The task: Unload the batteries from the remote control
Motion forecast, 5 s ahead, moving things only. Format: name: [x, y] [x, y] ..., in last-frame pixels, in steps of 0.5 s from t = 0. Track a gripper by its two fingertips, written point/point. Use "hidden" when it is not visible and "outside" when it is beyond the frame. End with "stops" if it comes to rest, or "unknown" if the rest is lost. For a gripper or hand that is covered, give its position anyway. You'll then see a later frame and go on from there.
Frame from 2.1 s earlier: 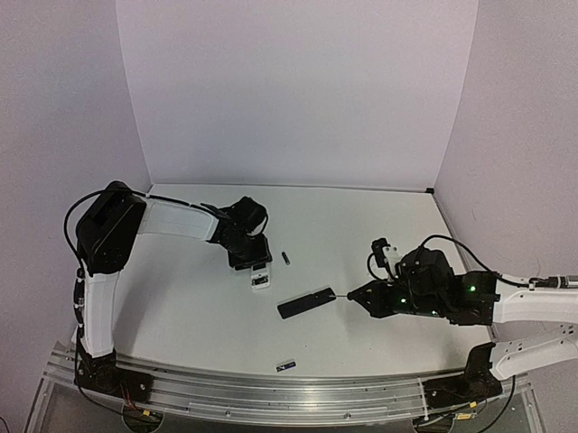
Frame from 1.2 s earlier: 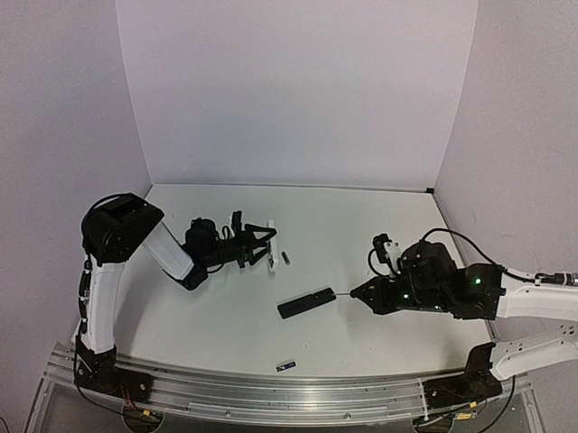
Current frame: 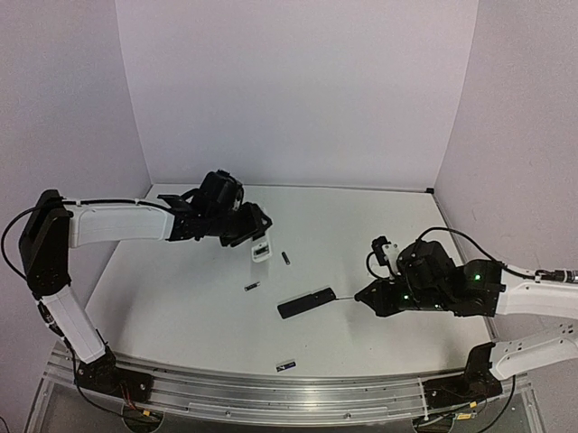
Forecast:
white remote control: [260, 235] [209, 302] [214, 300] [223, 300] [228, 300] [228, 296] stops
small black battery: [261, 251] [214, 313] [221, 310] [230, 309] [240, 305] [244, 296] stops
black and yellow screwdriver: [368, 297] [365, 300] [364, 300] [364, 299] [363, 298] [357, 300] [300, 284] [282, 285] stops
robot's left gripper: [251, 232]/[267, 224] [198, 299]/[216, 290] [204, 301]/[220, 290] [214, 305]/[242, 283] [230, 311]/[260, 291] [219, 297]/[253, 280] [187, 309]/[214, 293] [199, 305]/[221, 295] [200, 298]/[222, 290] [204, 294]/[223, 289] [205, 294]/[221, 290]
robot's right gripper: [361, 295]/[366, 294] [357, 299]/[361, 298] [355, 298]/[360, 297] [355, 298]/[360, 297] [357, 296]/[361, 294] [353, 298]/[358, 297] [293, 283]/[298, 282] [270, 284]/[275, 283] stops

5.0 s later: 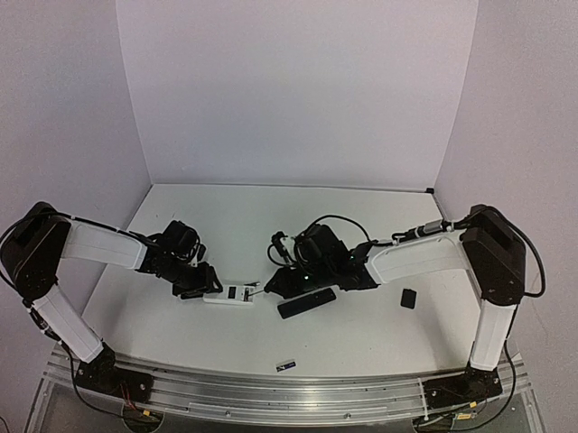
small black battery: [247, 294] [246, 293] [249, 294] [248, 294] [239, 292] [224, 284] [225, 284] [225, 285] [226, 285] hidden hidden
black and yellow screwdriver: [278, 287] [278, 289] [277, 292] [277, 293] [280, 286] [291, 272] [307, 277] [325, 280] [342, 275] [353, 276] hidden
robot's left gripper: [205, 294]/[221, 290] [205, 295]/[219, 291] [205, 293]/[218, 290] [206, 287]/[220, 283] [209, 284]/[223, 280] [207, 286]/[222, 282] [191, 289]/[216, 282] [194, 291]/[227, 287] [192, 290]/[226, 288] [187, 281]/[222, 279] [194, 260]/[228, 254]
robot's right gripper: [270, 287]/[274, 286] [269, 289]/[273, 287] [269, 293]/[273, 292] [271, 294]/[274, 293] [275, 277]/[279, 276] [287, 273]/[291, 272] [302, 274]/[306, 273] [321, 279]/[325, 277] [340, 275]/[345, 273] [354, 275]/[359, 274] [370, 270]/[375, 268]

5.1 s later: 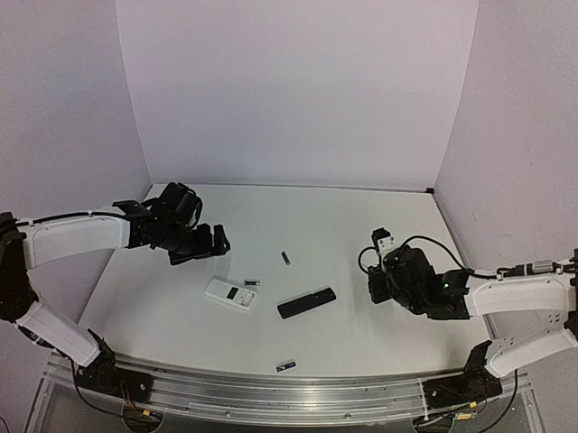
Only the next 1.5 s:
robot's left gripper: [194, 255]/[228, 248] [185, 267]/[217, 256] [182, 268]/[215, 256] [178, 269]/[211, 257]
robot's right gripper: [371, 271]/[376, 269] [365, 280]/[370, 280] [363, 299]/[379, 299] [369, 260]/[401, 263]

